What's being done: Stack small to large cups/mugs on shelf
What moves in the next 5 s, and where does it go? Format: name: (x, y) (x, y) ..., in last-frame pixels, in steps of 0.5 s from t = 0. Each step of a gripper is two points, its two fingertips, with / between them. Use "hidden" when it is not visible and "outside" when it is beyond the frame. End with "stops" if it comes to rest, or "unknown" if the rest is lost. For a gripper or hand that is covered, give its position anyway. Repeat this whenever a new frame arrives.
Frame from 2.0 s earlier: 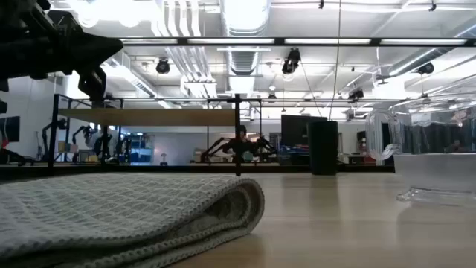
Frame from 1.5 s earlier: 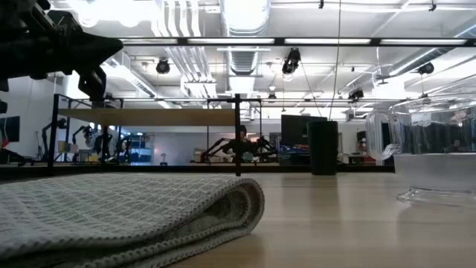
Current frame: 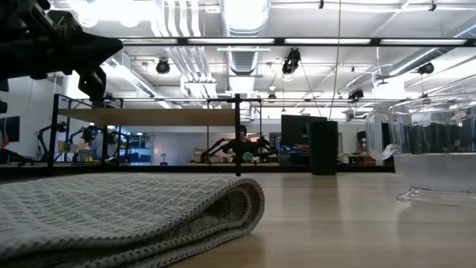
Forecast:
robot's left gripper: (122, 53)/(122, 53) (122, 53)/(122, 53) (122, 53)/(122, 53) (122, 53)/(122, 53) (122, 53)/(122, 53) (122, 53)/(122, 53) (122, 53)/(122, 53) (122, 53)/(122, 53) (124, 55)/(124, 55) (130, 25)/(130, 25) outside
robot's right gripper: outside outside outside outside outside outside outside (271, 7)/(271, 7) (306, 26)/(306, 26) (318, 2)/(318, 2) (317, 3)/(317, 3)

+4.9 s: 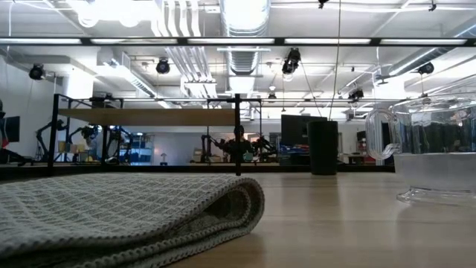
robot's left gripper: outside outside outside outside outside outside outside outside outside (213, 16)/(213, 16) outside
robot's right gripper: (318, 3)/(318, 3) (316, 3)/(316, 4) (308, 10)/(308, 10) (306, 35)/(306, 35) (325, 71)/(325, 71) (331, 96)/(331, 96) (331, 94)/(331, 94) (333, 84)/(333, 84) (313, 77)/(313, 77) (291, 47)/(291, 47) (282, 20)/(282, 20)

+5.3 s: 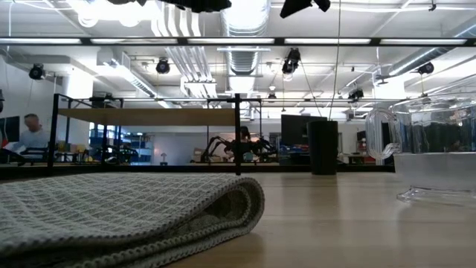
robot's left gripper: outside (225, 3)/(225, 3) (225, 3)/(225, 3) (226, 5)/(226, 5) (227, 4)/(227, 4) outside outside outside outside stops
robot's right gripper: (279, 17)/(279, 17) (278, 16)/(279, 17) (270, 8)/(276, 15) (294, 32)/(298, 35) (315, 76)/(318, 79) (316, 102)/(318, 102) (312, 105)/(315, 106) (315, 110)/(318, 110) (315, 121)/(318, 121) (316, 123)/(319, 123) (320, 128)/(321, 128)

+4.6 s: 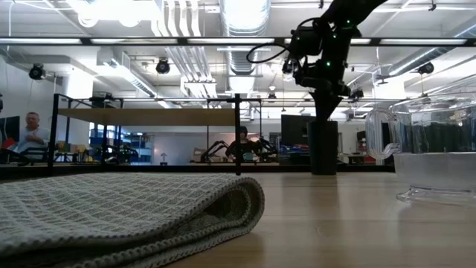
tall black cup: (323, 147) (331, 147) (293, 90) (255, 32) (240, 54) (228, 71) (228, 71) (226, 74) (224, 72) (222, 74) (225, 83)
robot's left gripper: outside outside outside outside outside (176, 5)/(176, 5) (187, 56)/(187, 56) (208, 74)/(208, 74) (210, 84)/(210, 84) (199, 74)/(199, 74) (205, 94)/(205, 94)
robot's right gripper: (318, 125)/(320, 125) (320, 129)/(321, 129) (297, 90)/(297, 90) (256, 8)/(256, 8) (225, 29)/(225, 29) (227, 47)/(227, 47) (227, 47)/(227, 47) (225, 50)/(225, 50) (223, 50)/(223, 50) (221, 52)/(221, 52) (216, 61)/(216, 61)

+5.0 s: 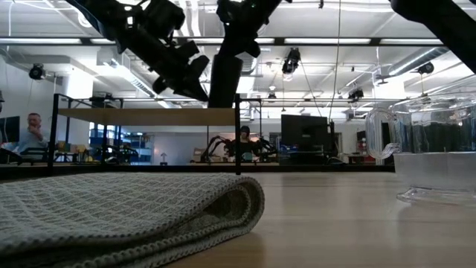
robot's left gripper: (205, 94)/(205, 94) (207, 92)/(207, 92) (207, 89)/(207, 89) (185, 65)/(185, 65) (172, 33)/(172, 33) (177, 9)/(177, 9) outside (114, 18)/(114, 18) (106, 29)/(106, 29) (66, 50)/(66, 50) (69, 58)/(69, 58)
robot's right gripper: (216, 61)/(216, 61) (210, 58)/(211, 59) (207, 56)/(211, 59) (206, 48)/(209, 52) (244, 7)/(247, 12) outside outside outside outside (111, 30)/(119, 40) (18, 62)/(26, 72)

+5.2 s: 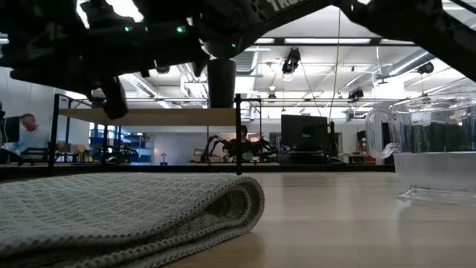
robot's left gripper: (52, 69)/(52, 69) (36, 74)/(36, 74) (48, 73)/(48, 73) (53, 74)/(53, 74) (54, 76)/(54, 76) (59, 75)/(59, 75) (63, 74)/(63, 74) (67, 72)/(67, 72) (63, 69)/(63, 69) (66, 36)/(66, 36) outside
robot's right gripper: outside/(3, 69) (1, 96)/(11, 102) (1, 92)/(14, 101) (4, 93)/(20, 104) outside/(1, 108) outside outside outside outside outside outside

